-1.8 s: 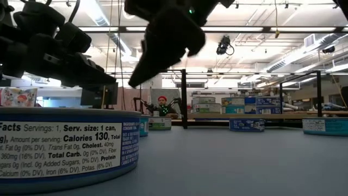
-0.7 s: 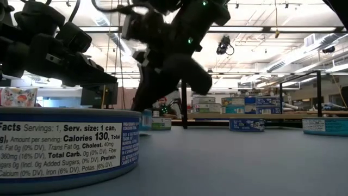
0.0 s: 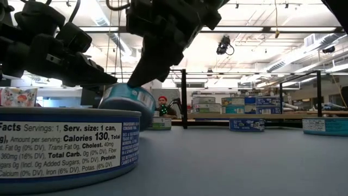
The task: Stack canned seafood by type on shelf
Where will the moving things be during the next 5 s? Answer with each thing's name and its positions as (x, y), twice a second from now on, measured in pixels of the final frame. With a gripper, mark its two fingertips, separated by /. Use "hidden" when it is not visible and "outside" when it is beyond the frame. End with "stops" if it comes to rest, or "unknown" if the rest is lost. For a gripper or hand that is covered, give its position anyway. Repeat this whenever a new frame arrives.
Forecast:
teal seafood can: (127, 107) (172, 93) (217, 80) (240, 90) (241, 104) (239, 105) (238, 106) stops
robot's left gripper: (115, 80)/(115, 80) (115, 81)/(115, 81) (115, 81)/(115, 81) (115, 81)/(115, 81) (115, 81)/(115, 81) (114, 82)/(114, 82) (114, 82)/(114, 82) (114, 82)/(114, 82) (113, 74)/(113, 74) (110, 60)/(106, 56) (117, 69)/(114, 66)
robot's right gripper: (131, 81)/(131, 81) (174, 80)/(174, 80) (221, 63)/(221, 63) (238, 83)/(238, 83) (237, 97)/(237, 97) (234, 98)/(234, 98) (234, 99)/(234, 99) (232, 91)/(233, 89) (225, 90)/(225, 90) (247, 106)/(247, 103) (250, 124)/(249, 121)

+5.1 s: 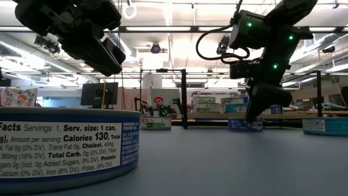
dark blue seafood can: (245, 125) (231, 119) (215, 107) (215, 109) (214, 111) (216, 111) (222, 112) (226, 112) (229, 112) (230, 105) (241, 93)
robot's left gripper: (118, 69)/(114, 67) (119, 73)/(116, 71) (119, 73)/(115, 71) (118, 73)/(114, 71) (117, 73)/(114, 71) (124, 67)/(120, 65) (123, 52)/(120, 49) (124, 54)/(121, 51) (123, 56)/(120, 54) (124, 52)/(121, 50) (125, 51)/(122, 49)
robot's right gripper: (249, 123)/(249, 122) (234, 105)/(234, 105) (213, 81)/(213, 81) (214, 86)/(214, 86) (211, 86)/(212, 91) (206, 76)/(209, 86) (214, 69)/(217, 77) (221, 93)/(225, 93) (226, 97)/(228, 97) (229, 92)/(229, 93) (239, 83)/(237, 79)

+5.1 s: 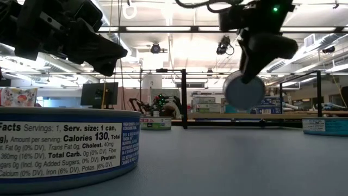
dark blue seafood can: (244, 90) (240, 72) (243, 70) (254, 76) (275, 86) (280, 90) (285, 97) (285, 101) (290, 104) stops
robot's right gripper: (245, 81)/(242, 76) (244, 69)/(240, 60) (246, 73)/(244, 62) (255, 78)/(254, 68) (276, 86)/(276, 77) (284, 91)/(283, 82) (279, 99)/(279, 90) (283, 104)/(282, 95) (285, 109)/(284, 97) stops

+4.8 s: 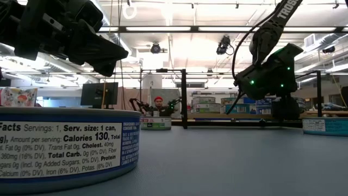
dark blue seafood can: (290, 105) (290, 104) (289, 106) (288, 108) (287, 108) (285, 108) stops
robot's left gripper: (126, 53)/(123, 50) (126, 53)/(123, 50) (126, 53)/(123, 50) (126, 53)/(123, 50) (126, 53)/(123, 50) (126, 53)/(123, 51) (127, 54)/(125, 51) (126, 51)/(123, 48) (125, 52)/(122, 49) (134, 66)/(133, 63) (139, 90)/(139, 90)
robot's right gripper: (285, 110)/(283, 95) (284, 110)/(283, 95) (275, 103)/(278, 91) (282, 102)/(285, 96) (288, 105)/(288, 105) (285, 107)/(285, 107) (281, 102)/(281, 102) (271, 88)/(271, 87) (290, 103)/(290, 103) (290, 103)/(290, 103) (277, 91)/(277, 91)

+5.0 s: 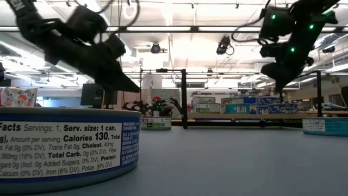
green and white seafood can: (156, 124) (156, 124) (160, 124) (156, 126) (147, 126) (163, 127) (188, 128) (192, 128) (196, 128) stops
robot's left gripper: (139, 90)/(139, 90) (145, 90)/(145, 90) (151, 121)/(151, 121) (145, 115)/(145, 115) (131, 95)/(131, 95) (124, 132)/(124, 132) (154, 122)/(154, 122) (167, 107)/(167, 107) (170, 103)/(169, 103) (167, 111)/(167, 111) (165, 111)/(165, 111)
robot's right gripper: (277, 91)/(277, 91) (256, 78)/(256, 78) (239, 58)/(239, 58) (236, 53)/(236, 54) (205, 45)/(205, 46) (184, 75)/(184, 75) (195, 83)/(194, 83) (229, 108)/(229, 108) (260, 116)/(260, 116) (228, 100)/(227, 101) (211, 78)/(207, 83)

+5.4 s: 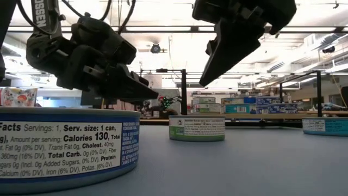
green and white seafood can: (197, 128) (197, 128) (197, 128) (196, 128) (195, 128) (192, 128) (193, 127) (193, 127) (193, 127) (192, 127) (190, 127)
robot's right gripper: (206, 81)/(202, 84) (213, 103)/(205, 102) (216, 104)/(206, 101) (224, 123)/(214, 118) (219, 121)/(212, 118) (212, 119)/(209, 118) (205, 112)/(205, 112) (192, 94)/(192, 94) (195, 98)/(194, 98) (215, 116)/(206, 111) (207, 118)/(198, 112)

